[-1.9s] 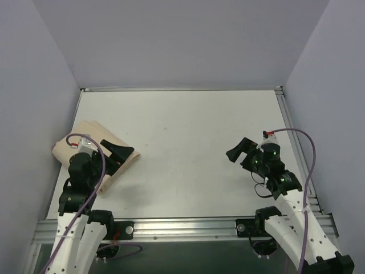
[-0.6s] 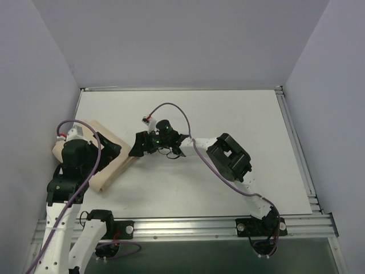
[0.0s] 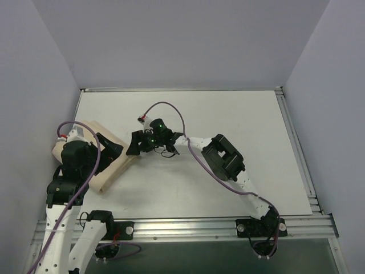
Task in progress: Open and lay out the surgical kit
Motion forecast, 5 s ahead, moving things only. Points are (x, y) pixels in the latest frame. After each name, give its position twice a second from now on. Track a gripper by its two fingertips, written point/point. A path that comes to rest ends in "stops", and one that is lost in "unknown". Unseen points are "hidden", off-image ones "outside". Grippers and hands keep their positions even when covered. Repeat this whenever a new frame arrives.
beige cloth wrap: (96, 155) (101, 154) (128, 149) (165, 140) (176, 140) (181, 135) (186, 130) stops
left gripper: (107, 166)/(123, 148) (112, 165)/(127, 149) (119, 160)/(131, 150) (134, 155)/(141, 149) (148, 147)/(153, 144) (148, 138)/(157, 133) (141, 130)/(155, 123) (147, 137)/(161, 131) (161, 143)/(173, 139) (180, 152)/(189, 146) (194, 155)/(200, 145)
right gripper: (137, 155)/(127, 154) (139, 154)/(135, 152) (164, 151)/(161, 149) (197, 150)/(194, 147) (207, 158)/(203, 154) (210, 157)/(204, 152) (214, 154)/(204, 148) (214, 149)/(202, 142) (211, 148)/(204, 143) (206, 142)/(202, 139) (203, 137)/(200, 134)

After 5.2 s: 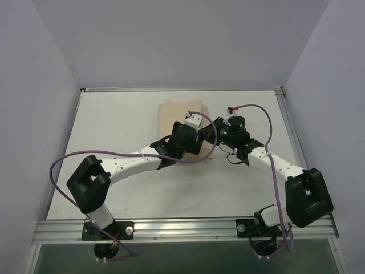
beige cloth wrap: (185, 131) (180, 129) (170, 130) (166, 133) (161, 136) (162, 135) (171, 135) (182, 135) (182, 135) (182, 135) (178, 134)
left gripper: (197, 154)/(202, 142) (159, 143)/(162, 141) (133, 148)/(138, 143) (128, 154)/(137, 146) (124, 160)/(136, 149) (124, 159)/(140, 147) (130, 152)/(148, 143) (138, 146)/(156, 141) (139, 149)/(164, 148) (143, 149)/(155, 148) (115, 143)/(121, 141)
right gripper: (202, 135)/(200, 132) (203, 134)/(191, 126) (190, 133)/(179, 128) (167, 140)/(160, 136) (145, 147)/(141, 143) (177, 131)/(174, 128) (218, 125)/(211, 122) (238, 136)/(224, 133) (236, 137)/(222, 134) stops

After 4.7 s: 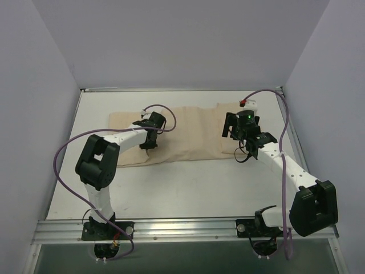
beige cloth wrap: (182, 135) (176, 134) (162, 136) (162, 136) (162, 136) (164, 136) (171, 136) (178, 136) stops
left gripper: (145, 148)/(152, 148) (101, 140)/(107, 137) (72, 142)/(88, 131) (102, 150)/(124, 137) (113, 153)/(136, 141) (115, 154)/(138, 143) (116, 149)/(139, 137) (119, 146)/(142, 134) (124, 147)/(145, 137) (124, 148)/(139, 140) (123, 149)/(135, 142)
right gripper: (236, 139)/(222, 136) (235, 139)/(221, 136) (231, 137)/(218, 135) (224, 141)/(212, 139) (221, 142)/(214, 141) (230, 137)/(226, 135) (248, 122)/(244, 120) (259, 111)/(253, 108) (257, 114)/(246, 107) (260, 130)/(250, 123) (269, 139)/(260, 133)

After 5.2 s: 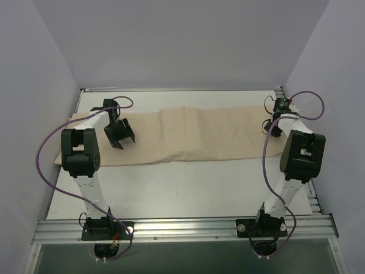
left gripper: (122, 149)/(135, 142) (123, 147)/(137, 140) (125, 140)/(141, 134) (127, 136)/(144, 129) (128, 135)/(144, 129) (129, 135)/(145, 129) (129, 135)/(145, 129) (130, 135)/(146, 129) (129, 135)/(145, 129) (132, 135)/(146, 126) (141, 131)/(153, 119)
right gripper: (277, 136)/(270, 132) (281, 134)/(271, 127) (249, 116)/(237, 108) (232, 109)/(222, 102) (236, 110)/(232, 107) (240, 111)/(237, 108) (242, 111)/(239, 108) (244, 111)/(240, 108) (245, 110)/(242, 108) (250, 115)/(246, 113) (254, 129)/(250, 126)

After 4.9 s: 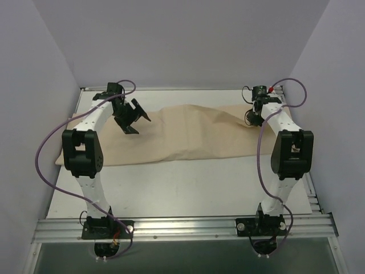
beige cloth wrap: (179, 134) (179, 135) (179, 135) (179, 136) (179, 137) (179, 138) (180, 142) stops
left gripper: (139, 134)/(151, 121) (151, 123)/(162, 110) (168, 121)/(178, 108) (178, 120)/(186, 109) (174, 133)/(180, 125) (165, 151)/(170, 147) (157, 172)/(162, 171) (156, 147)/(169, 145) (138, 132)/(152, 128) (119, 127)/(132, 121) (117, 130)/(127, 125)
right gripper: (254, 126)/(250, 123) (254, 142)/(250, 139) (255, 146)/(251, 143) (256, 151)/(251, 148) (258, 154)/(253, 151) (260, 156)/(255, 154) (266, 161)/(259, 158) (269, 130)/(255, 121) (265, 124)/(248, 115) (261, 127)/(244, 119) (264, 125)/(248, 118)

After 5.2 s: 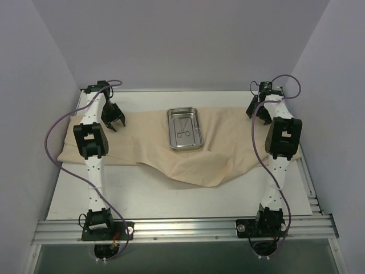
beige cloth wrap: (182, 142) (183, 139) (184, 136) (185, 135) (185, 135) (185, 135) (185, 135) (185, 135) (192, 141) (196, 146) (196, 146)
left gripper: (116, 131)/(125, 126) (115, 125)/(126, 119) (114, 119)/(127, 111) (124, 116)/(138, 110) (131, 127)/(145, 122) (132, 128)/(145, 123) (132, 129)/(146, 125) (133, 135)/(147, 130) (119, 143)/(132, 136) (108, 149)/(121, 141) (107, 151)/(118, 144)
right gripper: (265, 124)/(249, 117) (267, 122)/(250, 114) (269, 121)/(251, 111) (261, 124)/(241, 117) (253, 131)/(238, 126) (247, 133)/(238, 131) (249, 134)/(245, 132) (273, 138)/(269, 135) (287, 154)/(275, 146) (287, 160)/(270, 148) (265, 143)/(247, 135)

